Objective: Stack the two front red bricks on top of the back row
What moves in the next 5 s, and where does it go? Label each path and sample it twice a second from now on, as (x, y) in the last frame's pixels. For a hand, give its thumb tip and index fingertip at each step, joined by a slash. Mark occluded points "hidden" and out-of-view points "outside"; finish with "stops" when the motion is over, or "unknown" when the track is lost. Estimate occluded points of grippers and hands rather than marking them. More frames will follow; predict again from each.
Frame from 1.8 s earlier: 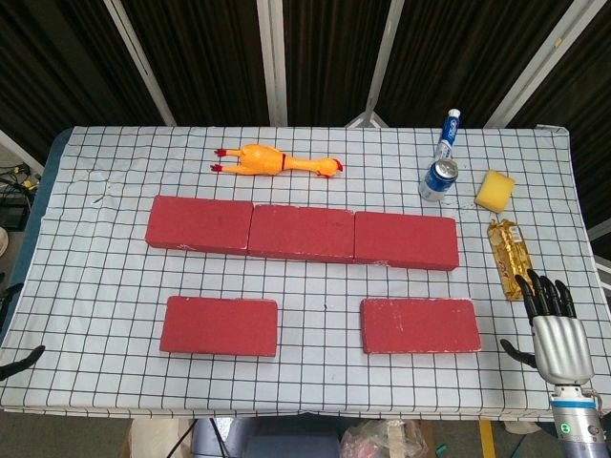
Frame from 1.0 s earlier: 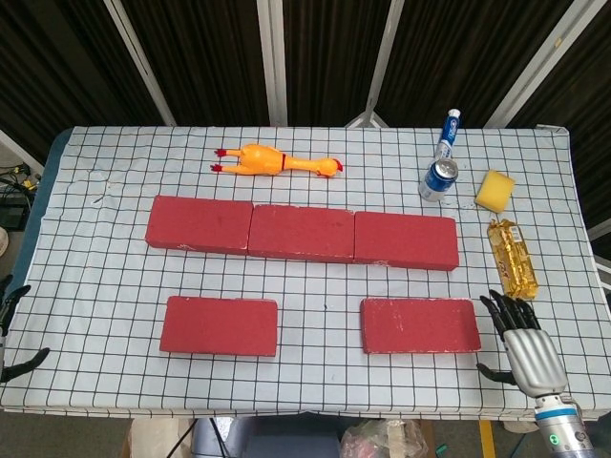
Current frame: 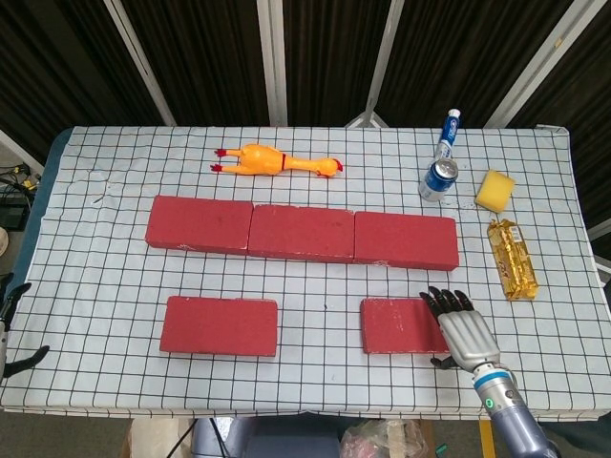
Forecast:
scuffed red brick: (420, 325) (420, 325) (420, 325) (420, 325) (421, 322) (421, 305) (409, 270) (378, 239) (360, 228) (356, 227) (353, 228)
right robot hand: (432, 360)/(421, 294) (422, 354)/(411, 290) (421, 354)/(408, 292) (421, 354)/(407, 293) (421, 350)/(408, 291) (421, 333)/(410, 274) (409, 297)/(399, 238) (379, 263)/(369, 205) (361, 250)/(352, 194) (356, 250)/(347, 194) (353, 251)/(345, 195)

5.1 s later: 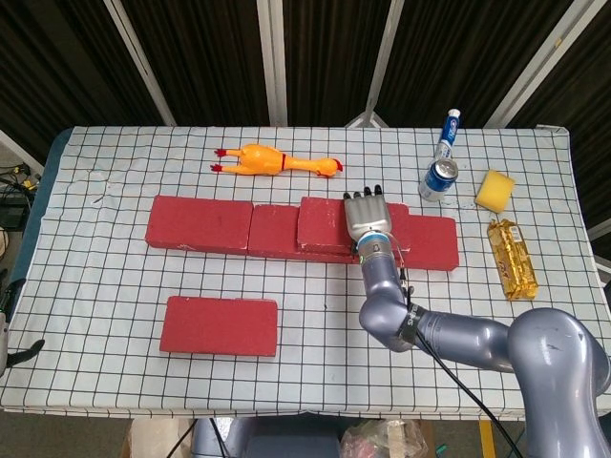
left robot hand: (43, 342)/(25, 280) (44, 342)/(26, 281) (42, 342)/(23, 280) (42, 342)/(23, 280) (41, 342)/(23, 281) (48, 343)/(28, 277) (69, 344)/(49, 277) (97, 345)/(82, 278) (133, 344)/(131, 275) (159, 347)/(170, 278) (185, 354)/(202, 288)
right robot hand: (352, 251)/(346, 195) (352, 252)/(346, 197) (351, 253)/(346, 197) (351, 253)/(344, 196) (351, 256)/(343, 197) (393, 259)/(388, 190) (451, 293)/(456, 221) (489, 333)/(505, 264) (487, 343)/(502, 275) stops

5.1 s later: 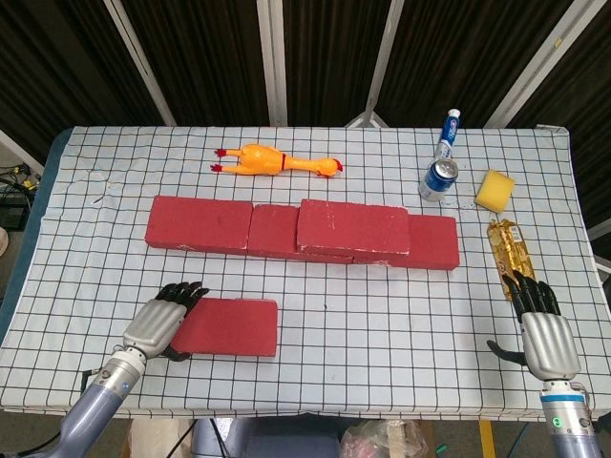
red brick: (220, 326) (220, 326) (221, 325) (221, 324) (221, 324) (222, 303) (224, 256) (237, 222) (232, 212) stops
left robot hand: (190, 355)/(208, 290) (198, 356)/(218, 292) (201, 354)/(221, 293) (202, 354)/(223, 293) (203, 352)/(222, 295) (205, 332)/(222, 273) (206, 283)/(226, 225) (218, 248)/(233, 190) (215, 236)/(230, 180) (213, 238)/(230, 183) (215, 238)/(234, 185)
right robot hand: (488, 342)/(503, 276) (491, 341)/(506, 275) (491, 341)/(506, 275) (493, 341)/(510, 275) (493, 341)/(510, 275) (495, 340)/(514, 274) (496, 339)/(516, 273) (498, 337)/(520, 272) (501, 335)/(524, 271) (504, 333)/(529, 270) (506, 332)/(531, 269)

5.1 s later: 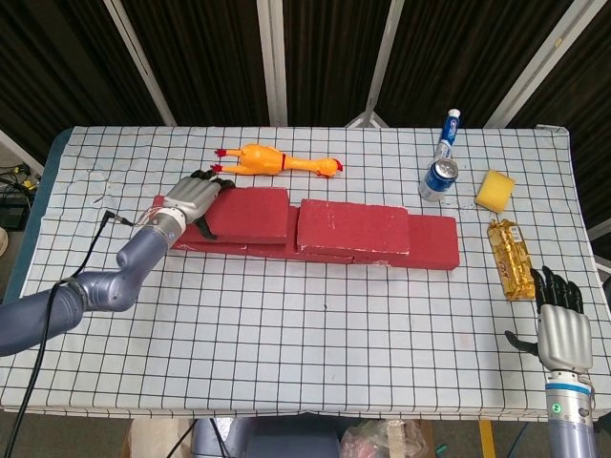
red brick: (232, 216) (235, 217) (238, 218) (241, 219) (244, 221) stops
left robot hand: (216, 238)/(235, 185) (218, 239)/(237, 187) (221, 239)/(240, 188) (223, 240)/(243, 189) (226, 241)/(246, 190) stops

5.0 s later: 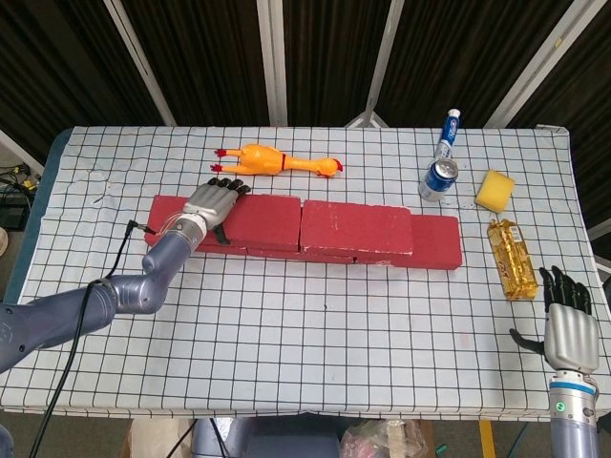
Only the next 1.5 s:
left robot hand: (229, 242)/(250, 189) (228, 244)/(252, 186) (164, 272)/(179, 204) (108, 320)/(108, 253)

